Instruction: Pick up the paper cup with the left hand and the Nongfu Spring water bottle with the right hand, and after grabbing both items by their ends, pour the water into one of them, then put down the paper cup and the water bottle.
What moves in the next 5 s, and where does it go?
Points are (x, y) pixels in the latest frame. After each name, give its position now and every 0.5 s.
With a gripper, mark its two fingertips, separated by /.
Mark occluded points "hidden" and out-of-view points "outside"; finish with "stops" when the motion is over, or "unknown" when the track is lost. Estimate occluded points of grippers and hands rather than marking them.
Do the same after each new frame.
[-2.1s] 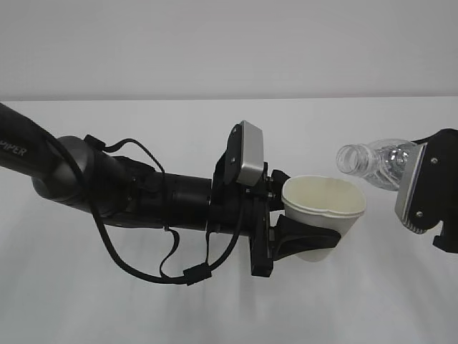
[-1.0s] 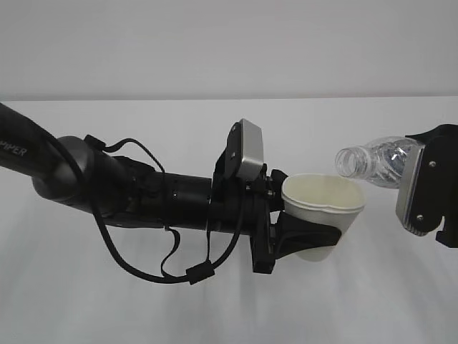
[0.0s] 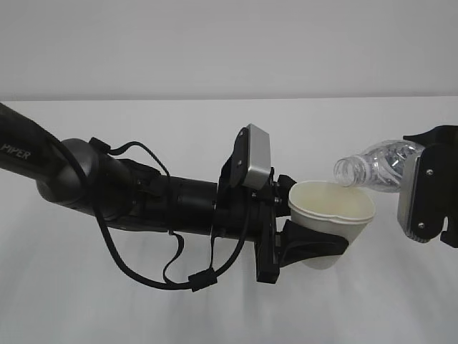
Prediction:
clear water bottle with green label: (405, 166) (406, 160) (407, 155) (408, 152) stops
robot's right gripper: (406, 173)/(410, 141) (406, 164)/(411, 132) (407, 159)/(411, 127) (408, 157)/(411, 125) (409, 155)/(412, 123) stops

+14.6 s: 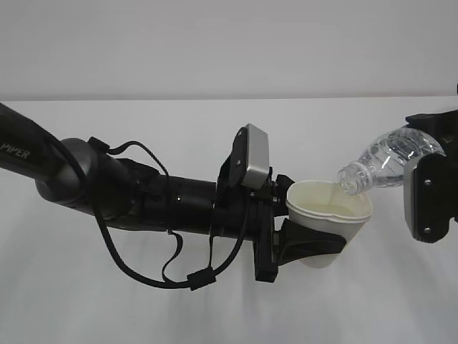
clear water bottle with green label: (410, 150) (410, 151) (410, 151) (410, 151) (410, 151) (410, 151) (410, 151) (410, 151) (410, 146) (410, 139) (410, 131)
robot's right gripper: (415, 151)/(413, 120) (415, 151)/(413, 120) (415, 151)/(413, 120) (415, 152)/(413, 121) (415, 152)/(413, 121) (415, 152)/(413, 121) (415, 152)/(413, 122) (415, 152)/(413, 122) (413, 153)/(415, 121) (412, 152)/(422, 120) (410, 148)/(425, 117)

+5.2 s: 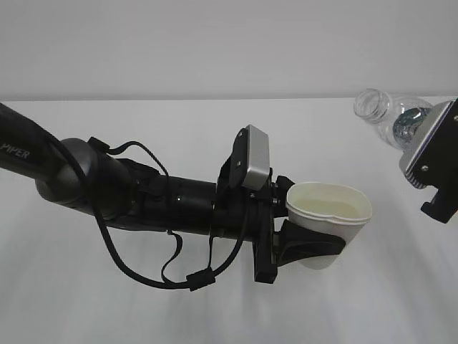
white paper cup: (327, 224) (327, 224) (328, 224) (323, 221) (318, 216) (292, 198) (287, 194) (280, 189) stops
clear water bottle with green label: (410, 129) (418, 116) (426, 103) (423, 112) (416, 128) (401, 152) (390, 153) (378, 156) (372, 156) (368, 159) (362, 161)
robot's left gripper: (336, 216)/(344, 244) (336, 216)/(344, 244) (336, 216)/(344, 244) (336, 216)/(343, 243) (323, 206)/(331, 232) (299, 189)/(306, 212) (297, 186)/(304, 210) (289, 181)/(296, 204) stops
robot's right gripper: (409, 147)/(426, 117) (406, 142)/(430, 116) (405, 137)/(433, 116) (400, 143)/(430, 129) (385, 149)/(414, 140) (374, 176)/(401, 171) (363, 171)/(388, 167) (350, 171)/(374, 168) (345, 171)/(368, 167) (342, 173)/(365, 171) (330, 175)/(364, 170)

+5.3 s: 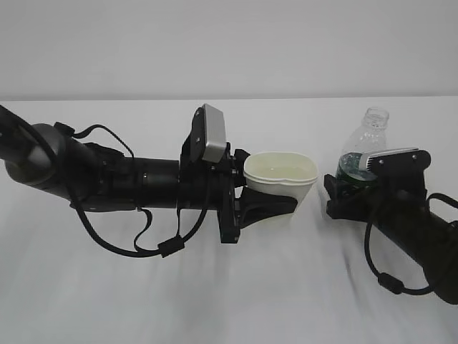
white paper cup: (279, 188) (269, 176) (244, 158) (203, 143) (166, 140) (144, 145) (134, 148) (128, 150) (124, 152) (120, 151) (117, 149)
robot's left gripper: (288, 181)/(295, 203) (279, 169)/(287, 189) (252, 149)/(261, 167) (213, 132)/(223, 147) (168, 131)/(180, 143) (149, 140)/(162, 150) (138, 142)/(153, 151) (129, 146)/(145, 154) (126, 145)/(142, 152) (122, 143)/(139, 150) (119, 142)/(136, 148)
robot's right gripper: (327, 183)/(360, 177) (343, 180)/(380, 173) (361, 170)/(401, 161) (357, 186)/(396, 174) (357, 186)/(396, 175) (357, 186)/(396, 175) (357, 186)/(396, 175) (356, 186)/(395, 175) (355, 187)/(393, 175) (351, 189)/(389, 176) (351, 189)/(389, 176)

